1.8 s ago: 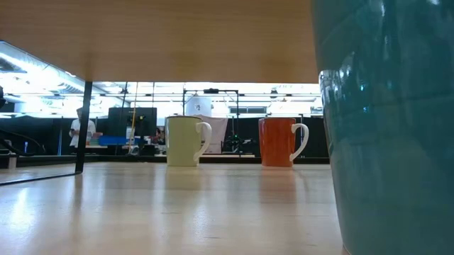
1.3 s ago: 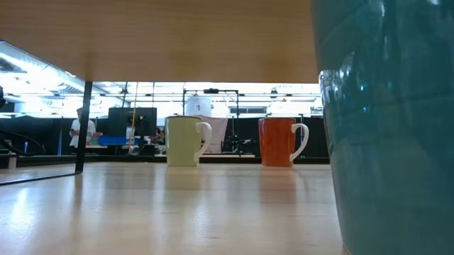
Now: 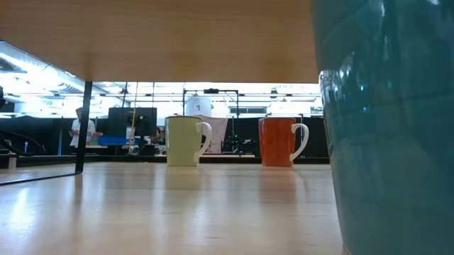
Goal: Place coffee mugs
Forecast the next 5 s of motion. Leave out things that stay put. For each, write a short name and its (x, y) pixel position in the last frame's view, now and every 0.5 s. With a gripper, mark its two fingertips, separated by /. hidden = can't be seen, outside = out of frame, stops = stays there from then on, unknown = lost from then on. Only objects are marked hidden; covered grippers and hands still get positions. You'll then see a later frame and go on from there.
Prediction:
pale yellow-green mug: (187, 141) (187, 141) (187, 141) (187, 141) (187, 141) (186, 141) (181, 140) (177, 139) (172, 128) (166, 102) hidden
left gripper: outside outside outside (162, 91)/(170, 86) (162, 104)/(171, 99) (162, 122)/(172, 117) (162, 124)/(170, 121) (162, 126)/(167, 124) (161, 117)/(164, 115) (156, 89)/(159, 87) outside

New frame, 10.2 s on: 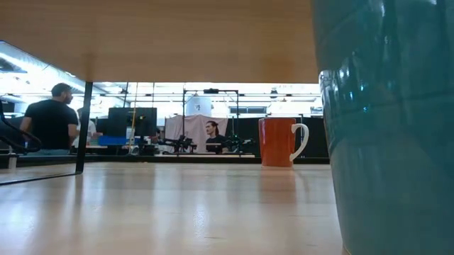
red mug with white handle: (281, 142) (281, 142) (281, 142) (281, 142) (281, 142) (281, 142) (282, 142) (283, 142) (285, 132) (286, 117) hidden
right gripper: outside outside outside (285, 84)/(290, 87) (283, 103)/(289, 105) (280, 123)/(285, 125) (281, 126)/(286, 128) (283, 130)/(286, 131) (284, 121)/(287, 122) (285, 106)/(288, 106) outside

